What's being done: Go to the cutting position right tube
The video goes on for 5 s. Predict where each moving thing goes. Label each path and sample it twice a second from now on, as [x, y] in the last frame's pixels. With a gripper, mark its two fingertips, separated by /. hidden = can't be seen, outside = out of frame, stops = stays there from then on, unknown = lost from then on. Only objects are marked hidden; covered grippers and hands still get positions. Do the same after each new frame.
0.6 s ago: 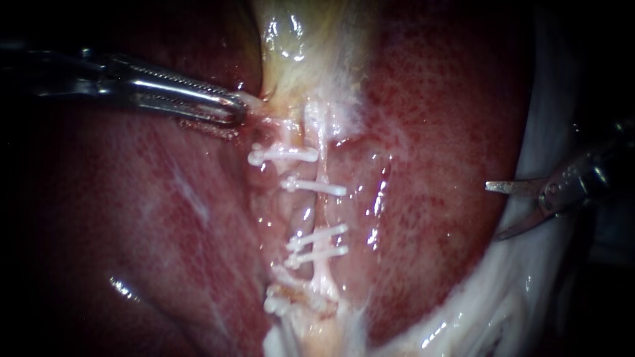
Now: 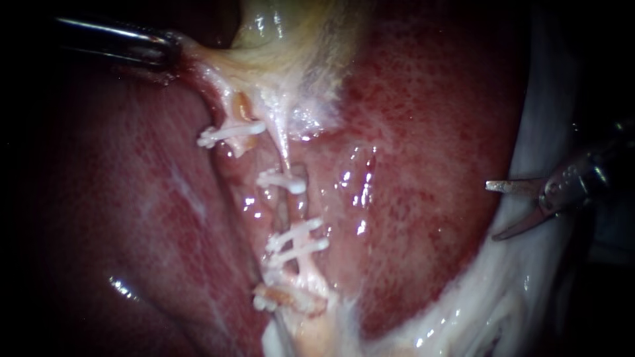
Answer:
thin tube with white clips: [295, 203] [294, 203] [293, 203] [293, 203] [293, 203] [291, 204] [288, 206] [284, 208] [281, 209] [275, 211] [277, 212]
right gripper: [486, 185]/[492, 237] [441, 193]/[448, 246] [395, 200]/[404, 256] [326, 189]/[336, 235] [300, 187]/[306, 225] [289, 193]/[294, 226] [274, 204]/[283, 237] [257, 207]/[269, 241] [234, 206]/[249, 238] [208, 215]/[226, 247] [206, 213]/[222, 248]

